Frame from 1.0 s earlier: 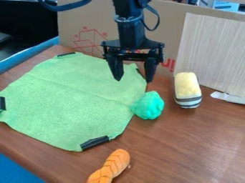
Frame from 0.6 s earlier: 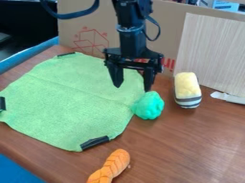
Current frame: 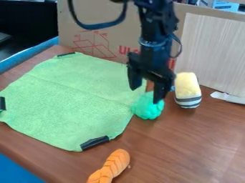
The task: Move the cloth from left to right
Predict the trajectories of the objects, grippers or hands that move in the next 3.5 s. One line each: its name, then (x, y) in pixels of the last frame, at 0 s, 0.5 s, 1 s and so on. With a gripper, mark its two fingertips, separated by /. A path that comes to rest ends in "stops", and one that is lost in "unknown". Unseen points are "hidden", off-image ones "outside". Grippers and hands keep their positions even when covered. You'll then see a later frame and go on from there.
green broccoli toy: (148, 105) (148, 105) (146, 105) (145, 104) (137, 94) (111, 92) (92, 98) (81, 105)
black robot gripper: (133, 90)/(155, 104) (136, 94)/(158, 107) (135, 97)/(158, 110) (133, 97)/(158, 107) (126, 88)/(150, 96) (99, 87)/(122, 93) (80, 93)/(102, 99) (70, 100)/(91, 107)

